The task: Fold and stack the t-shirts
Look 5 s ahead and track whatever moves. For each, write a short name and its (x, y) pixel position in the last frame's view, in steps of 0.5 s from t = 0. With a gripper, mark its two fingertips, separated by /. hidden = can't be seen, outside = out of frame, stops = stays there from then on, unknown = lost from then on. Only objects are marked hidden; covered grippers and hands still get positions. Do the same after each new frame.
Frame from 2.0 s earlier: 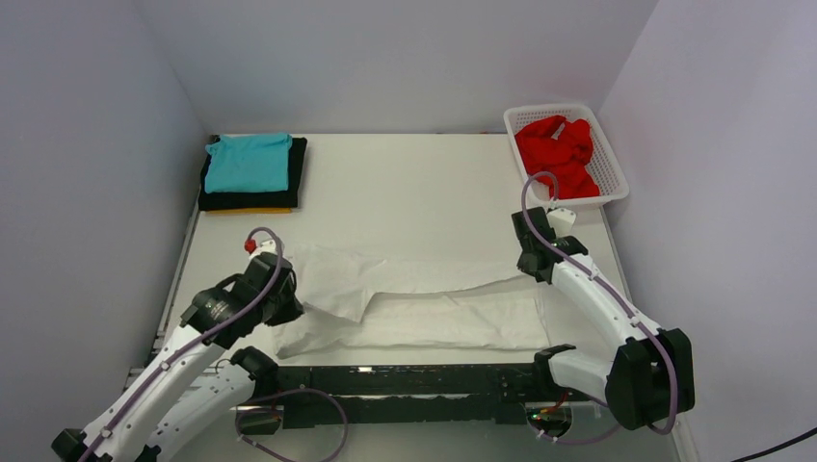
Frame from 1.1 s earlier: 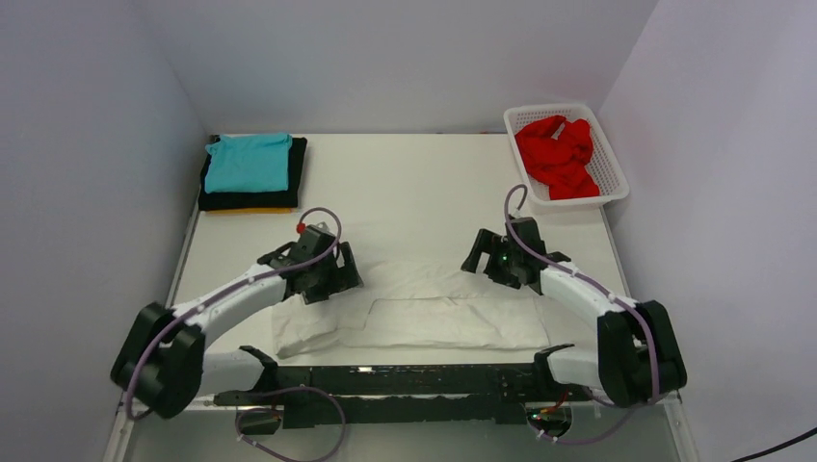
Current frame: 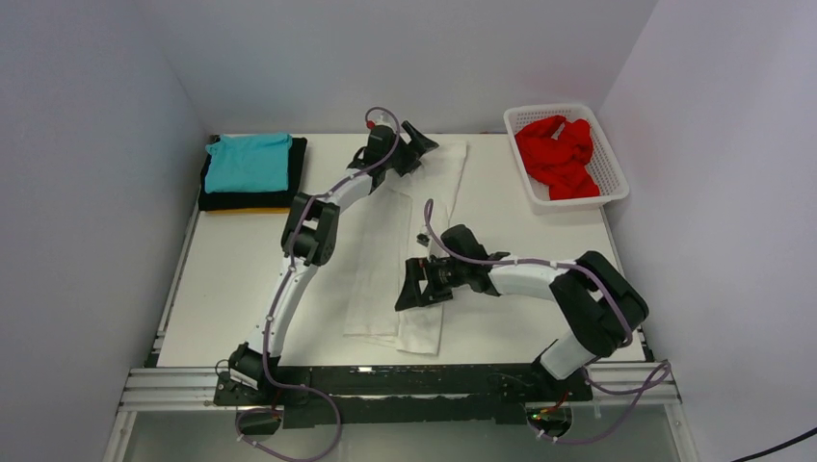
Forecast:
white t-shirt: (403, 246) (405, 243) (404, 243) (403, 243) (402, 245) (402, 246) (401, 246) (401, 246) (403, 233) (403, 215) (403, 206)
robot's left gripper: (419, 163)/(435, 146) (381, 133)/(403, 117) (353, 199)/(382, 194) (355, 323)/(376, 321) (343, 332)/(363, 330) (329, 324)/(353, 322) (343, 335)/(354, 333) (354, 342)/(354, 342) (368, 297)/(368, 297) (368, 228)/(368, 228) (368, 204)/(368, 204)
robot's right gripper: (395, 308)/(417, 304) (431, 272)/(460, 269) (432, 312)/(460, 309) (425, 340)/(449, 339) (421, 344)/(441, 344) (414, 352)/(428, 351) (421, 352)/(426, 352) (428, 354)/(429, 354) (423, 306)/(424, 306) (430, 240)/(431, 240) (435, 216)/(436, 216)

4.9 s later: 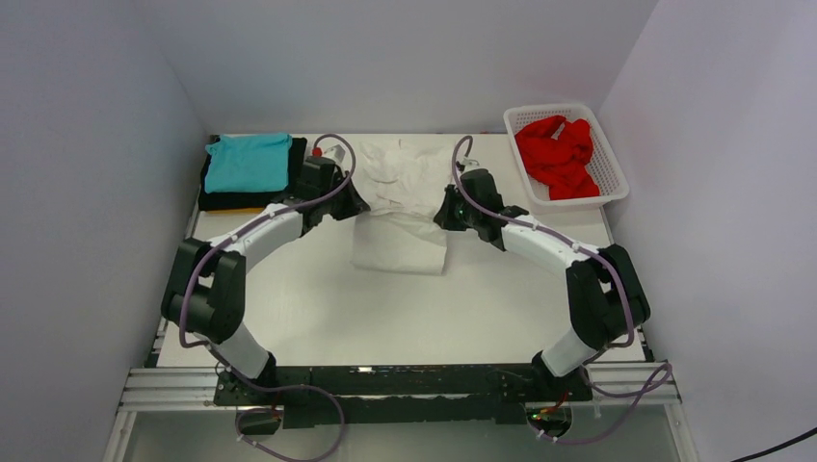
white t-shirt: (403, 207) (403, 204) (403, 202) (403, 202) (404, 202) (405, 203) (401, 213) (398, 246) (392, 251) (388, 249) (392, 238)
robot's left gripper: (368, 208)/(368, 208) (369, 206)/(369, 206) (358, 198)/(384, 190) (338, 239)/(365, 231) (342, 261)/(364, 251) (358, 256)/(362, 254) (362, 260)/(362, 260) (350, 291)/(350, 291) (335, 267)/(335, 267) (337, 217)/(337, 217) (348, 198)/(348, 198)
robot's right gripper: (435, 219)/(436, 219) (435, 214)/(436, 214) (425, 197)/(454, 199) (423, 225)/(450, 228) (426, 253)/(450, 261) (428, 258)/(440, 263) (433, 268)/(433, 268) (432, 303)/(433, 303) (435, 274)/(436, 274) (437, 224)/(438, 224) (438, 206)/(439, 206)

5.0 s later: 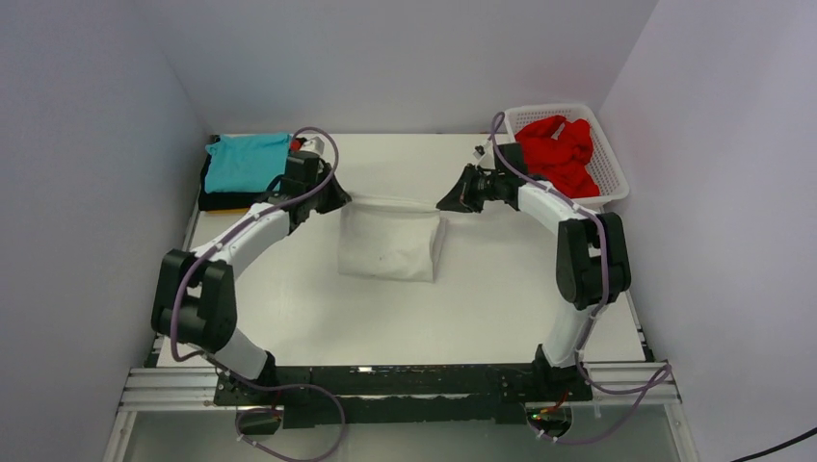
white t-shirt: (392, 239) (397, 236) (397, 236) (395, 239) (395, 240) (396, 239) (396, 238) (396, 237) (398, 237) (405, 236) (381, 215)
robot's left gripper: (348, 198)/(348, 198) (347, 200)/(366, 193) (361, 196)/(386, 187) (368, 242)/(390, 231) (358, 210)/(384, 202) (366, 210)/(388, 199) (360, 205)/(383, 194) (329, 207)/(358, 199) (344, 231)/(369, 226) (379, 224)/(379, 224) (350, 189)/(350, 189)
robot's right gripper: (438, 206)/(439, 207) (439, 199)/(448, 206) (412, 203)/(431, 213) (417, 234)/(431, 250) (415, 212)/(434, 220) (408, 200)/(423, 213) (417, 194)/(437, 204) (470, 196)/(499, 206) (481, 211)/(514, 219) (484, 214)/(518, 222) (487, 217)/(522, 225)

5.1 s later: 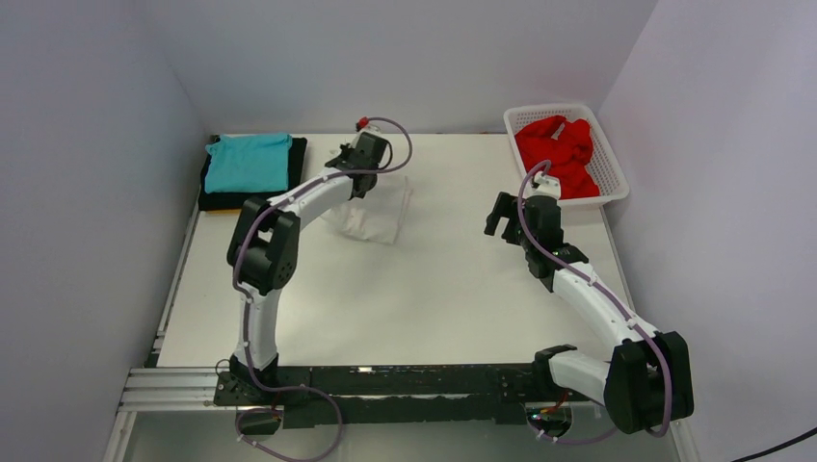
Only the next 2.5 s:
white t-shirt: (370, 207) (292, 162) (271, 145) (268, 152) (261, 157) (258, 158)
robot's left gripper: (337, 174)/(337, 174) (280, 126)/(280, 126) (259, 93)/(259, 93) (246, 115)/(246, 115) (209, 131)/(242, 138) (211, 129)/(249, 123)

